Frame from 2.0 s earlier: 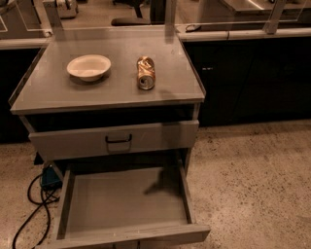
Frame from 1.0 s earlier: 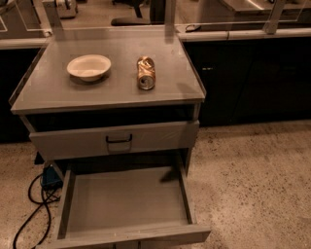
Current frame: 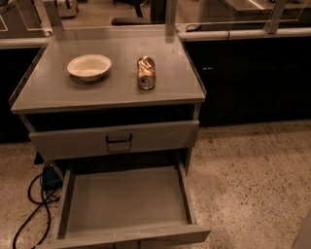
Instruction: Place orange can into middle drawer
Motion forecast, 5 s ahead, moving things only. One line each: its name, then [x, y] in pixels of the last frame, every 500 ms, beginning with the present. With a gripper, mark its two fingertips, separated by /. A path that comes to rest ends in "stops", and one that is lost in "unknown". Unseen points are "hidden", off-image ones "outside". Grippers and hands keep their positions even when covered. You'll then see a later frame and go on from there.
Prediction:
robot gripper: outside outside outside [209, 0]/[218, 37] [199, 0]/[208, 37] [183, 4]/[191, 54] [167, 16]/[176, 68] [155, 28]/[164, 78] [148, 34]/[158, 82] [142, 41]/[153, 86] [143, 52]/[153, 94]

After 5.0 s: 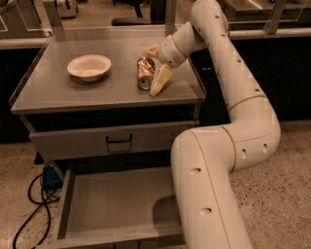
orange can: [146, 73] [146, 73] [145, 74] [145, 71] [148, 52] [151, 37] [151, 38] [155, 32] [162, 21] [168, 15] [174, 10]
robot gripper: [143, 52]/[153, 94] [144, 55]/[152, 94] [143, 58]/[151, 93] [143, 55]/[151, 89] [146, 34]/[154, 72] [148, 18]/[156, 59] [149, 19]/[157, 61] [153, 10]/[160, 57] [160, 1]/[166, 49] [166, 1]/[171, 46] [173, 0]/[175, 43]

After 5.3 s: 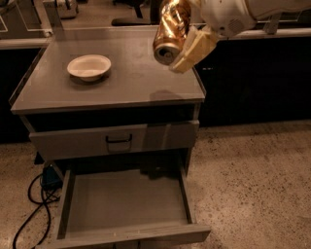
orange can: [172, 31] [167, 77] [169, 104] [169, 102] [167, 115] [166, 131] [166, 143] [162, 160] [159, 167] [158, 169] [157, 171]
robot gripper: [173, 0]/[173, 70] [170, 45]/[168, 113] [174, 74]/[167, 137] [175, 72]/[165, 134] [172, 89]/[164, 144] [170, 110]/[164, 156] [170, 124]/[163, 165] [166, 141]/[158, 180] [164, 148]/[155, 187] [164, 150]/[155, 188] [163, 152]/[153, 189]

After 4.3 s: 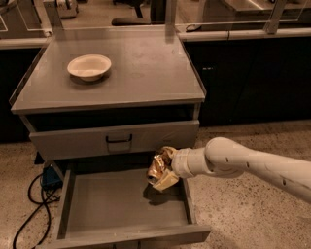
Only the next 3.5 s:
orange can: [159, 168] [157, 170] [156, 173] [153, 177] [148, 187] [147, 190] stops
robot gripper: [164, 149]/[155, 187] [163, 152]/[154, 189] [162, 154]/[152, 191] [159, 160]/[149, 195] [154, 171]/[145, 205] [154, 174]/[144, 208] stops

